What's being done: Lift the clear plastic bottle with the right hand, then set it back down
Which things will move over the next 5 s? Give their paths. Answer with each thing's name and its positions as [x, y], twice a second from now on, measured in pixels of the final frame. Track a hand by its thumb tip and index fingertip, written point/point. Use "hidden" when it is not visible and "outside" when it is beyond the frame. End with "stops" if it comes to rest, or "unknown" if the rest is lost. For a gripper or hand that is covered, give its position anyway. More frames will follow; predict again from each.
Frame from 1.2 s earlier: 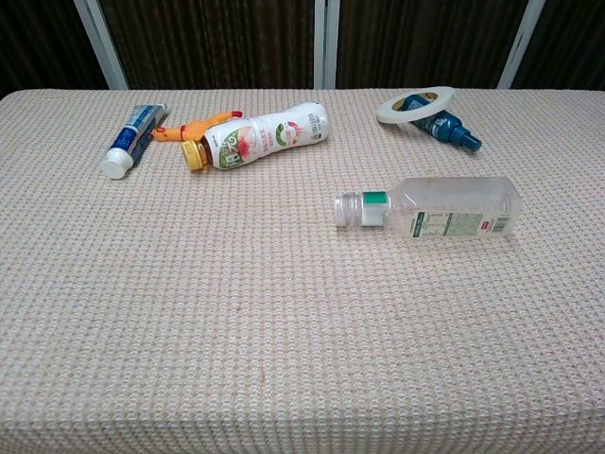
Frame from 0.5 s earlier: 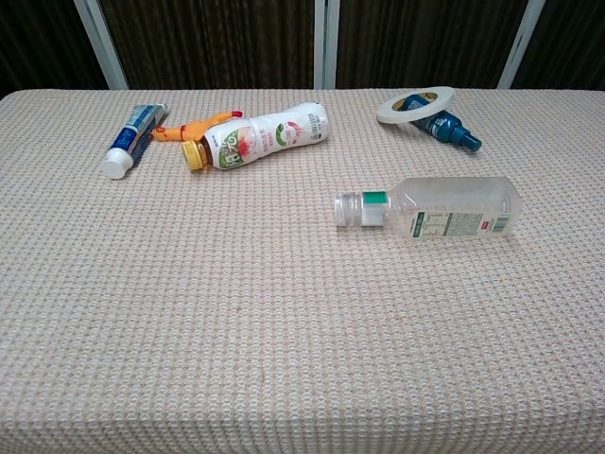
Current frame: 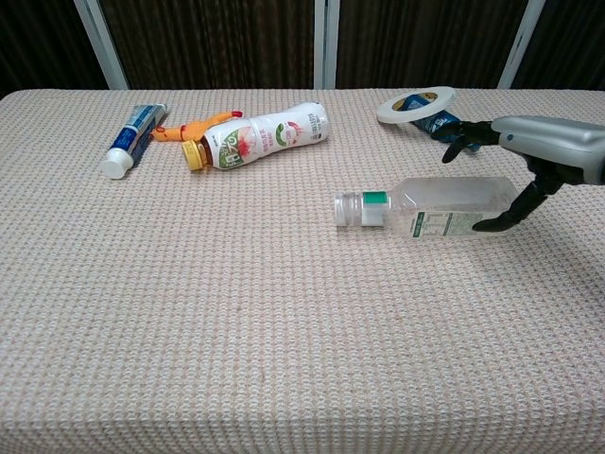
clear plastic bottle: [436, 207] [434, 205] [412, 184] [348, 131] [303, 114] [287, 116] [287, 120] [289, 119] [289, 119] [285, 114] [287, 113]
translucent white bottle cap: [340, 210] [338, 211] [310, 166] [235, 67] [181, 40] [159, 45] [160, 52] [163, 52] [163, 51] [157, 46] [158, 44]
left robot hand: outside outside outside [92, 85]/[109, 0] [119, 81]/[136, 0] [146, 77]/[166, 6] [142, 86]/[167, 8] [138, 94]/[166, 4] [145, 80]/[172, 14] [146, 80]/[170, 5] [148, 75]/[175, 13]
right robot hand: [474, 227]/[444, 161] [448, 222]/[423, 181] [428, 200]/[406, 154] [380, 159]/[354, 98] [342, 148]/[316, 82] [327, 149]/[300, 84] [327, 153]/[300, 88] [329, 152]/[302, 87] [329, 152]/[302, 87] [325, 149]/[299, 83] [327, 148]/[301, 82]

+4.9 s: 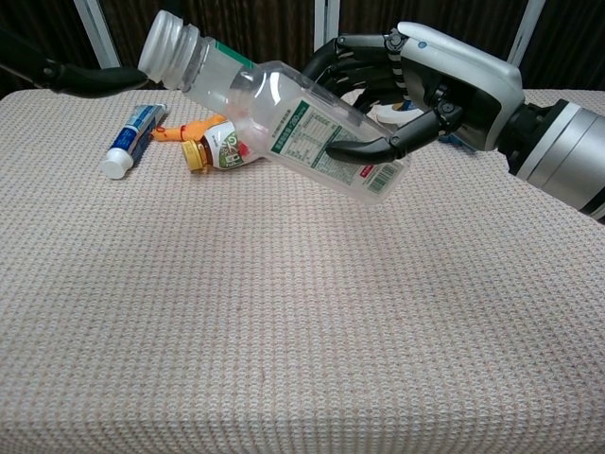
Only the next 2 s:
clear plastic bottle: [285, 114] [295, 108] [375, 133] [445, 151] [432, 179]
translucent white bottle cap: [159, 46] [155, 32] [111, 81] [106, 202] [130, 232]
left robot hand: [148, 78]/[176, 16] [145, 64]/[171, 0] [101, 106]/[127, 56] [88, 210]/[118, 171] [86, 208]/[134, 138]
right robot hand: [326, 149]/[300, 83] [333, 144]/[308, 77] [408, 153]/[379, 96] [469, 167]/[438, 118] [449, 194]/[419, 151]

